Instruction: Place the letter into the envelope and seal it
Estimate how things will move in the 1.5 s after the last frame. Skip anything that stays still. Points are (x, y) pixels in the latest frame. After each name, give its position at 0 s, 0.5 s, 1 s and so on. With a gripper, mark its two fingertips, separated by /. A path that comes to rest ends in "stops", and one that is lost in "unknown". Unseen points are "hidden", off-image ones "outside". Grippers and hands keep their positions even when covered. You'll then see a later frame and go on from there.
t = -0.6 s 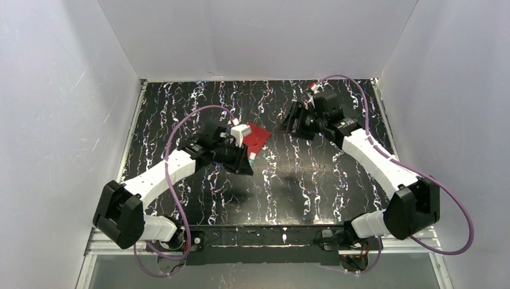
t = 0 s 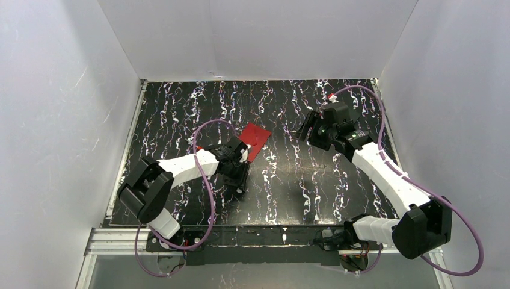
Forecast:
robot's left gripper: (238, 188)/(244, 189) (237, 187)/(247, 189) (225, 161)/(249, 164) (159, 128)/(190, 126)
robot's right gripper: (295, 136)/(309, 142) (293, 144)/(307, 149) (291, 147)/(307, 152) (335, 97)/(361, 105)

